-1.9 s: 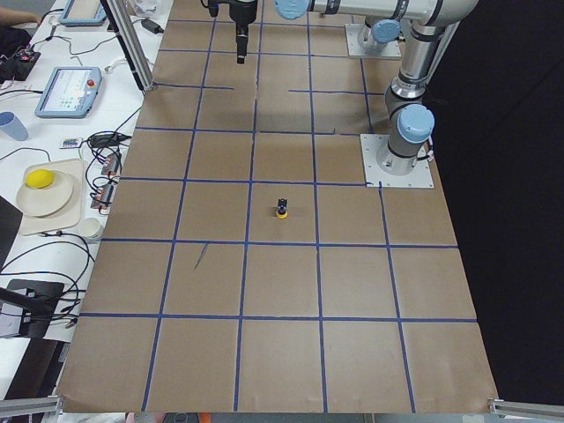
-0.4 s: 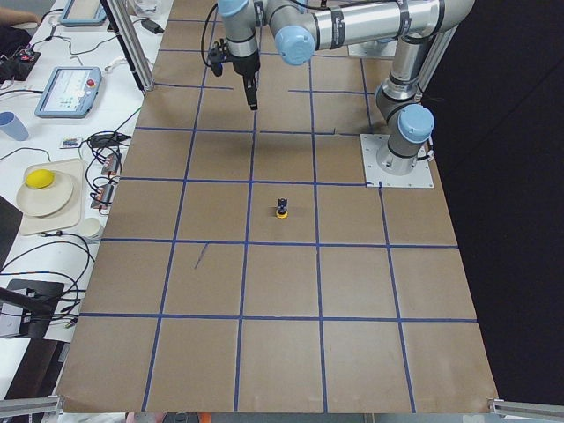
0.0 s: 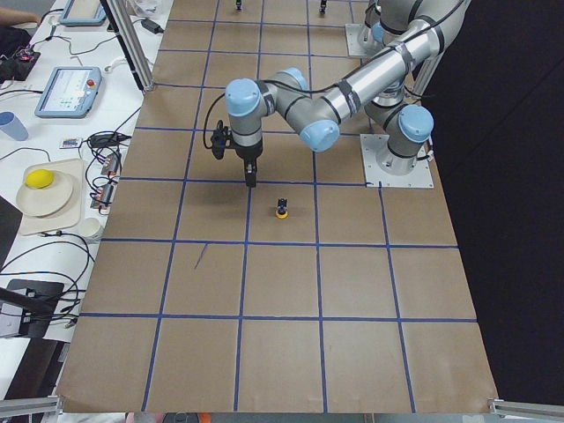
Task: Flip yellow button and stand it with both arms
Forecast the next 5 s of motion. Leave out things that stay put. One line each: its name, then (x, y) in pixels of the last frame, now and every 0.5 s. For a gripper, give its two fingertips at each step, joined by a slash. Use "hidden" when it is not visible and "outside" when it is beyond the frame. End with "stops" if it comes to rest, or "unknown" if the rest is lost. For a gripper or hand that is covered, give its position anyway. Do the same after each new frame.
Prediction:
yellow push button with black body: (282, 209) (282, 209) (282, 209) (282, 209) (281, 210) (279, 196) (271, 152) (264, 109) hidden hidden hidden
robot's left gripper: (254, 190)/(254, 166) (266, 211)/(266, 188) (276, 213)/(278, 191) (282, 219)/(283, 196) (283, 220)/(283, 198) (282, 214)/(282, 204) (278, 199)/(278, 189) (267, 132)/(268, 121) (264, 43)/(266, 31) outside outside

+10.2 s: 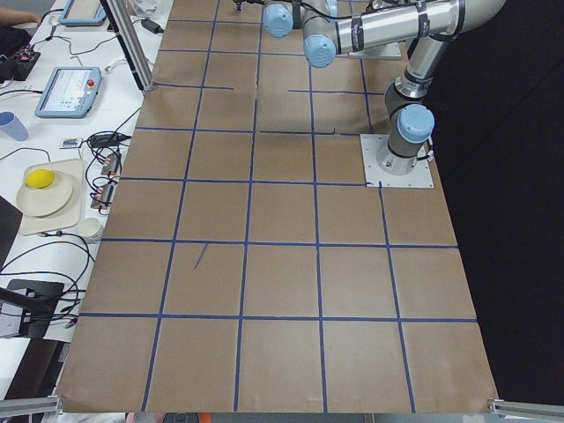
robot's left gripper: outside outside outside (255, 35)/(250, 7) (252, 82)/(247, 57) (264, 101)/(260, 81) (277, 91)/(273, 73) (276, 85)/(273, 68) (269, 81)/(268, 64) (260, 76)/(261, 58) (261, 74)/(263, 57)
robot's right gripper: outside outside outside outside outside (275, 1)/outside outside (276, 1)/outside (278, 3)/outside stops

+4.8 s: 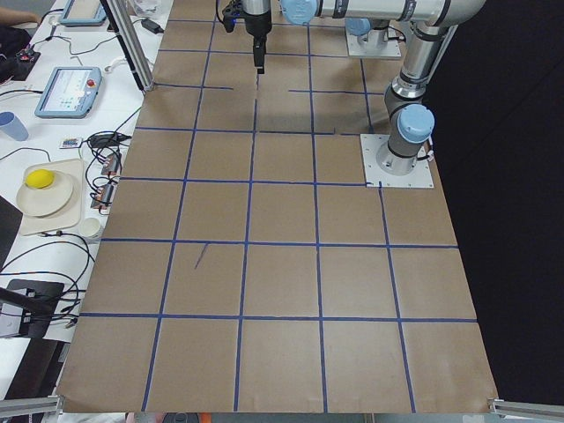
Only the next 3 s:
robot's right gripper: (278, 5)/(280, 0) (275, 4)/outside outside outside outside outside outside

